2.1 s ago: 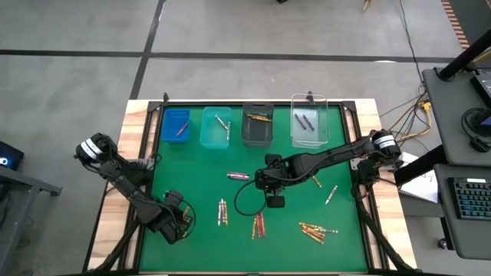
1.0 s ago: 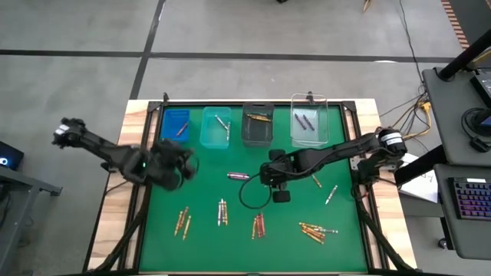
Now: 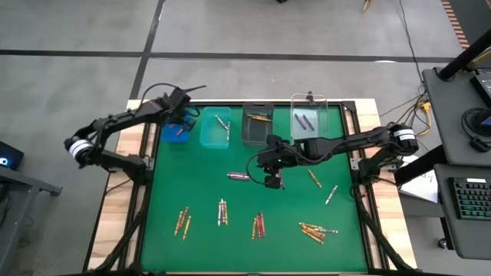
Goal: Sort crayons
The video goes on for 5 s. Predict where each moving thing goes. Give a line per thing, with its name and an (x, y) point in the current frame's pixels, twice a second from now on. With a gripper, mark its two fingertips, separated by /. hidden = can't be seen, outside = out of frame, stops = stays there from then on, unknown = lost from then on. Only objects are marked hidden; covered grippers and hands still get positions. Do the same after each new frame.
robot's left gripper: (180, 116)/(180, 116) (179, 118)/(181, 119) (181, 114)/(183, 115) (199, 119)/(201, 121) (213, 134)/(215, 136) stops
robot's right gripper: (257, 165)/(258, 162) (257, 165)/(258, 162) (257, 165)/(258, 162) (258, 165)/(259, 163) (265, 186)/(266, 184) (305, 180)/(307, 178) (312, 178)/(316, 174) (312, 178)/(316, 174) (312, 177)/(312, 177) (289, 170)/(290, 170) (245, 136)/(245, 136)

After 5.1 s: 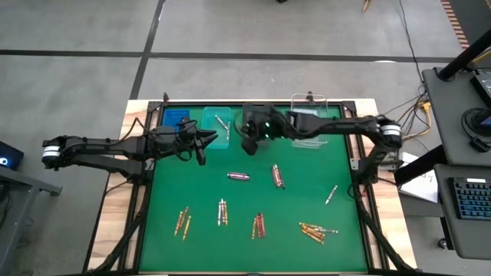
robot's left gripper: (216, 132)/(217, 135) (216, 132)/(217, 135) (216, 131)/(217, 134) (216, 131)/(217, 134) (216, 131)/(217, 134) (216, 131)/(217, 134) (216, 133)/(217, 135) (219, 153)/(219, 156) (221, 181)/(221, 183) (198, 209)/(199, 211) (208, 207)/(208, 210)
robot's right gripper: (241, 129)/(242, 129) (245, 113)/(245, 112) (255, 117)/(255, 117) (256, 117)/(256, 116) (257, 116)/(257, 116) (256, 116)/(256, 115) (252, 117)/(255, 112) (244, 136)/(245, 131) (252, 164)/(252, 159) (263, 180)/(263, 176) (278, 183)/(277, 180)

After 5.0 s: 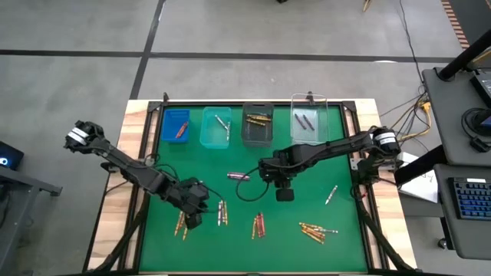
robot's left gripper: (208, 207)/(208, 210) (229, 192)/(229, 194) (240, 174)/(240, 177) (243, 181)/(242, 184) (241, 179)/(241, 182) (240, 179)/(240, 182) (239, 177)/(239, 183) (239, 179)/(239, 184) (238, 182)/(238, 185) (239, 185)/(239, 186) (242, 176)/(242, 177)
robot's right gripper: (278, 183)/(277, 180) (281, 182)/(281, 179) (269, 177)/(269, 173) (261, 177)/(261, 174) (260, 179)/(259, 176) (259, 179)/(259, 176) (259, 176)/(259, 173) stops

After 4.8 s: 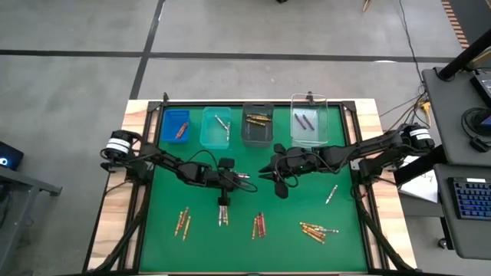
purple crayon: (239, 180) (239, 162) (232, 157) (245, 157) (252, 157) (255, 156) (268, 127) hidden hidden hidden (308, 123)
robot's left gripper: (240, 184)/(240, 184) (239, 161)/(239, 161) (231, 157)/(231, 157) (247, 158)/(247, 158) (254, 159)/(254, 159) (252, 156)/(253, 160) (227, 139)/(229, 146) (216, 135)/(218, 141) stops
robot's right gripper: (259, 176)/(259, 173) (257, 169)/(257, 166) (256, 159)/(256, 156) (253, 159)/(254, 150) (253, 158)/(254, 150) (254, 154)/(254, 153) (265, 126)/(265, 126) (297, 105)/(297, 105) (306, 118)/(306, 118) (302, 121)/(305, 119) (301, 116)/(305, 114)

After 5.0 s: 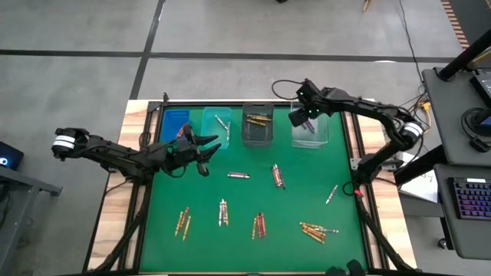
white crayon: (331, 195) (331, 195) (331, 195) (331, 195) hidden hidden hidden hidden hidden (262, 179) (254, 175)
robot's left gripper: (218, 137)/(221, 143) (221, 148)/(224, 154) (223, 146)/(225, 152) (223, 146)/(225, 152) (228, 142)/(230, 149) (229, 141)/(231, 148) (229, 141)/(231, 148) (229, 141)/(231, 147) (232, 146)/(234, 154) (234, 159)/(233, 167) (245, 168)/(245, 175)
robot's right gripper: (301, 116)/(305, 114) (291, 123)/(295, 121) (280, 159)/(283, 156) (314, 190)/(315, 184) (331, 194)/(329, 188) (333, 201)/(332, 195) (331, 199)/(329, 193) (329, 197)/(329, 197) (309, 194)/(309, 194) (268, 181)/(268, 181) (252, 176)/(252, 176)

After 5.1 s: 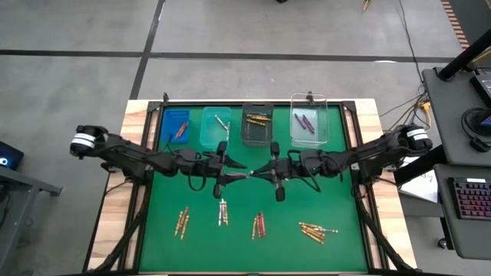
white crayon: (251, 174) (249, 170) (249, 168) (241, 149) (227, 124) hidden hidden hidden hidden hidden (213, 123)
robot's left gripper: (247, 169)/(246, 176) (254, 172)/(253, 178) (254, 174)/(254, 174) (241, 149)/(241, 149) (214, 121)/(214, 121) (209, 126)/(209, 126) (209, 124)/(210, 125) (210, 123)/(211, 125) (223, 128)/(225, 131) (225, 144)/(226, 147) (223, 143)/(224, 147)
robot's right gripper: (251, 174)/(251, 174) (250, 170)/(250, 170) (250, 170)/(250, 167) (260, 154)/(261, 148) (260, 152)/(261, 148) (261, 152)/(262, 149) (261, 152)/(262, 149) (261, 153)/(262, 150) (264, 161)/(264, 159) (274, 178)/(276, 176) (294, 204)/(295, 203)

